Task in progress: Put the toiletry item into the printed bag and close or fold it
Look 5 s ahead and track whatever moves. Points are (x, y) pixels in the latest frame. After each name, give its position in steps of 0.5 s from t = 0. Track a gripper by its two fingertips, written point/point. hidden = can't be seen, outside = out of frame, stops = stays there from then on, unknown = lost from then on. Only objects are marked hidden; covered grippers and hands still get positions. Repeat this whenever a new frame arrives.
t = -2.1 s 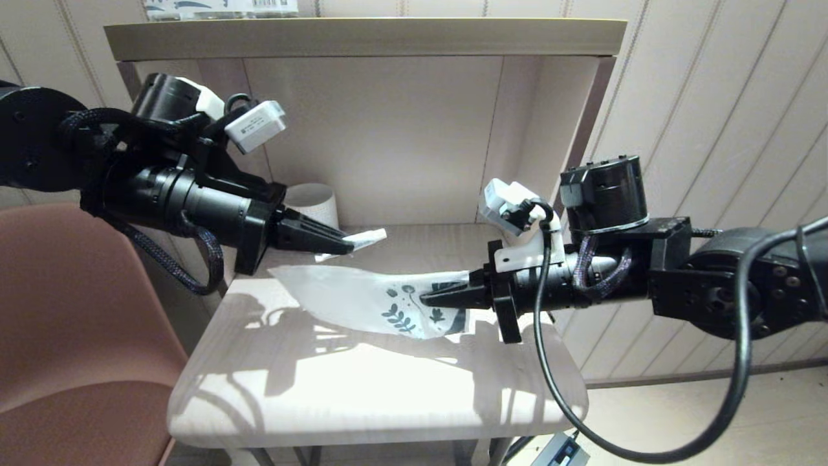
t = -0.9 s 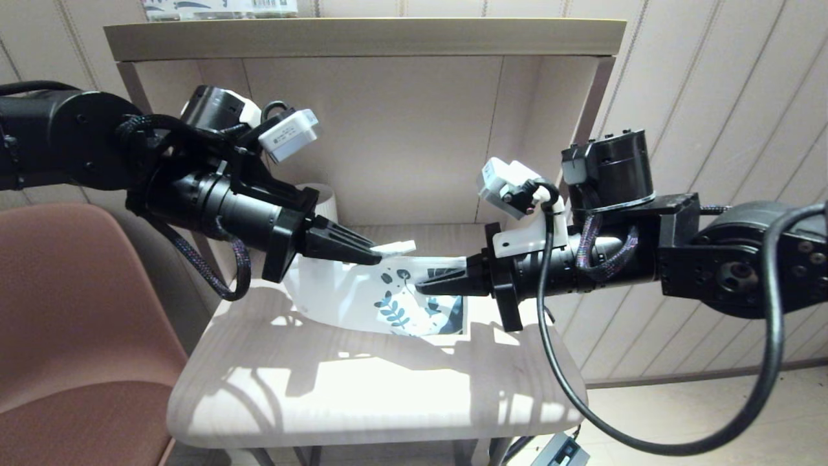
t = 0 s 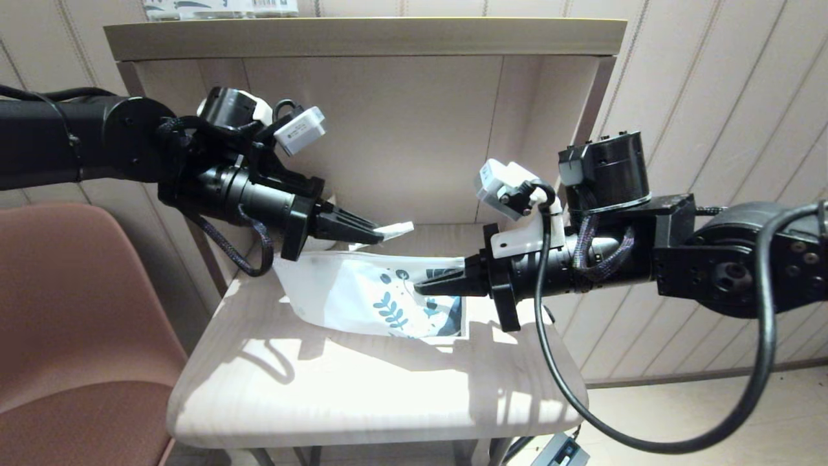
small white toiletry packet: (382, 236) (379, 243) (370, 259) (370, 250) (370, 241) (376, 237) (380, 254) (389, 274) (374, 265) (353, 249) (340, 244)
robot's left gripper: (381, 240)/(381, 241) (377, 249)/(377, 250) (368, 263)/(368, 264) (368, 264)/(368, 265) (367, 239)/(367, 241) (376, 243)/(376, 244) (377, 259)/(377, 260) (388, 281)/(388, 283) (388, 272)/(388, 273) (347, 237)/(347, 238) (340, 254)/(340, 255)
robot's right gripper: (418, 289)/(418, 287) (418, 288)/(418, 286) (419, 269)/(420, 267) (417, 272)/(418, 270) (418, 272)/(419, 270) (416, 277)/(417, 275) stops

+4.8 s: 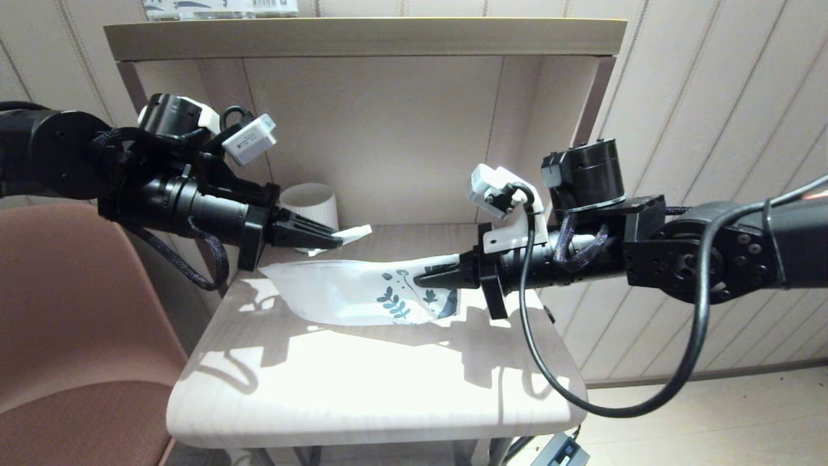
white leaf-printed bag: (366, 290) (366, 290) (365, 290) (362, 289) (361, 289) (363, 286) (366, 280) (363, 277) (360, 283) (367, 282) (383, 282)
small white toiletry packet: (340, 239) (339, 250) (328, 249) (328, 257) (333, 265) (338, 274) (343, 273) (347, 261) (349, 279) (346, 293) (363, 304)
robot's left gripper: (339, 244)/(339, 245) (338, 253)/(338, 254) (327, 255)/(327, 257) (327, 262)/(327, 263) (333, 269)/(333, 271) (336, 285)/(336, 286) (341, 270)/(341, 271) (345, 269)/(345, 270) (349, 286)/(349, 288) (345, 304)/(345, 306) (359, 313)/(360, 315)

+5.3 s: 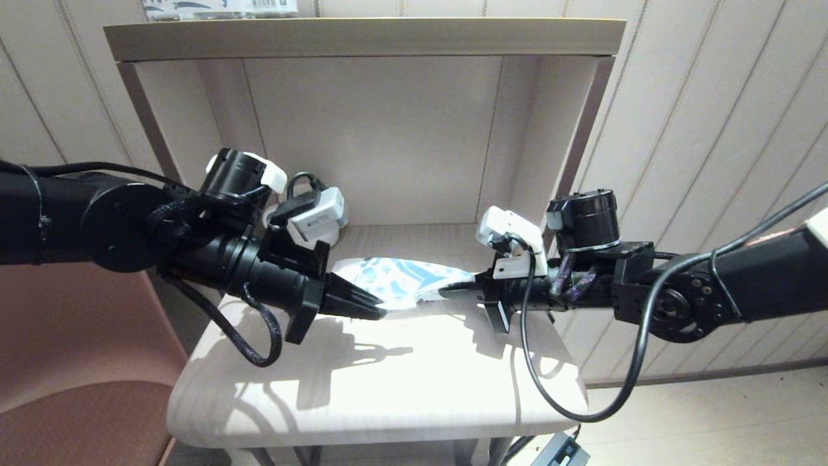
white leaf-printed bag: (396, 281) (398, 275) (414, 274) (414, 284) stops
small white toiletry packet: (384, 308) (378, 318) (362, 307) (374, 306) (385, 331) (393, 340) (393, 326) (390, 315) (387, 307) stops
robot's left gripper: (383, 315)/(384, 317) (378, 327)/(378, 329) (361, 313)/(361, 314) (372, 304)/(372, 305) (389, 331)/(389, 333) (389, 348)/(389, 350) (396, 327)/(396, 329) (389, 313)/(390, 314) (388, 308)/(388, 309) (391, 305)/(391, 307) (383, 302)/(383, 303)
robot's right gripper: (442, 293)/(443, 291) (448, 287)/(448, 285) (452, 281)/(452, 279) (452, 302)/(453, 300) (448, 305)/(449, 303) (450, 302)/(451, 300) (449, 306)/(450, 304) (449, 308)/(449, 306) (448, 309)/(448, 307) (442, 323)/(443, 321) (444, 322)/(445, 320)

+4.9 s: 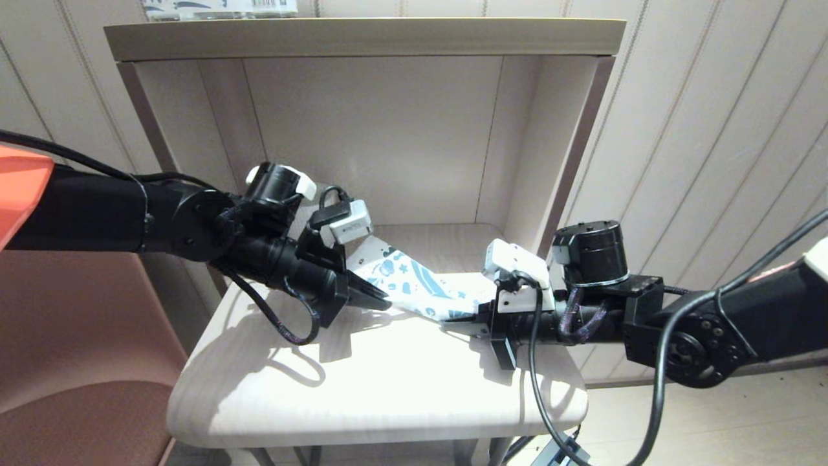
white leaf-printed bag: (410, 281) (413, 282) (417, 282) (424, 274) (431, 266) (436, 258) (427, 256) (421, 271) (419, 270) (409, 272) (403, 272)
small white toiletry packet: (387, 306) (343, 300) (299, 295) stops
robot's left gripper: (388, 305)/(388, 306) (341, 295)/(341, 296) (299, 296)/(300, 297) (294, 284)/(302, 298) (298, 266)/(309, 297) (310, 263)/(313, 302) (330, 253)/(323, 295) (330, 250)/(324, 289) (328, 249)/(322, 288) (330, 242)/(323, 279) (342, 240)/(335, 278)
robot's right gripper: (444, 324)/(445, 321) (447, 314)/(448, 312) (462, 313)/(462, 311) (466, 308)/(466, 306) (470, 301)/(470, 299) (472, 261)/(472, 260) (462, 261)/(463, 259) (469, 276)/(469, 274) (468, 273)/(469, 271) (456, 279)/(456, 277) (448, 278)/(449, 276)

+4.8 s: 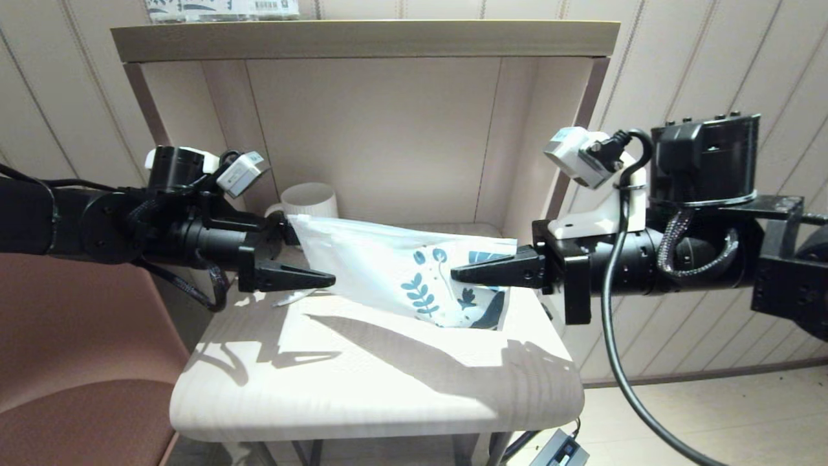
white leaf-printed bag: (405, 271) (400, 275) (395, 279) (393, 284) (388, 289) (383, 295) (384, 299) (387, 305) stops
robot's left gripper: (339, 238)/(331, 276) (343, 244)/(335, 282) (340, 263)/(335, 283) (338, 276)/(338, 277) (360, 292)/(359, 293) (376, 305)/(376, 306) (375, 305)/(374, 306) (365, 297)/(365, 298) (366, 287)/(362, 311) (338, 278)/(332, 318) (306, 282)/(300, 329)
robot's right gripper: (452, 276)/(452, 275) (447, 278)/(447, 277) (446, 282)/(446, 281) (442, 291)/(443, 289) (414, 286)/(414, 284) (387, 300)/(387, 298) (394, 299)/(395, 297) (407, 308)/(408, 306) (411, 308)/(412, 306) (420, 307)/(421, 305) (433, 297)/(433, 295)

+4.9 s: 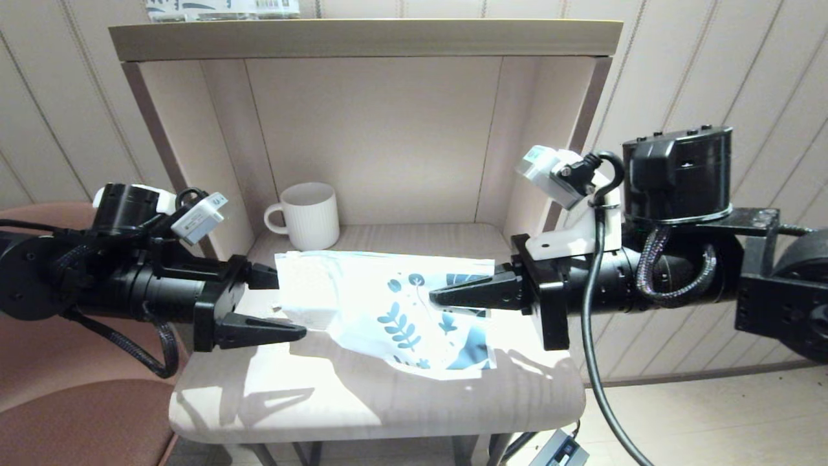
white leaf-printed bag: (392, 308) (397, 304) (401, 301) (405, 297) (409, 294) (412, 297) (414, 300) (414, 301) (414, 302) (424, 314) (431, 307)
small white toiletry packet: (285, 307) (285, 307) (288, 309) (291, 312) (294, 315) (292, 319) (292, 323) (297, 321) (302, 319) (305, 287) (304, 242)
robot's left gripper: (310, 282)/(303, 329) (291, 288)/(296, 334) (295, 284)/(306, 327) (296, 292)/(308, 326) (298, 308)/(298, 309) (297, 306)/(297, 307) (308, 301)/(311, 311) (313, 290)/(325, 322) (324, 308)/(324, 309) (318, 298)/(319, 299) (302, 239)/(303, 240)
robot's right gripper: (432, 298)/(432, 296) (443, 295)/(443, 292) (451, 286)/(452, 284) (455, 280)/(456, 278) (458, 285)/(458, 283) (461, 289)/(462, 287) (464, 291)/(464, 289) (465, 293)/(465, 291) (465, 293)/(466, 291) (467, 306)/(467, 304) (470, 306)/(471, 304)

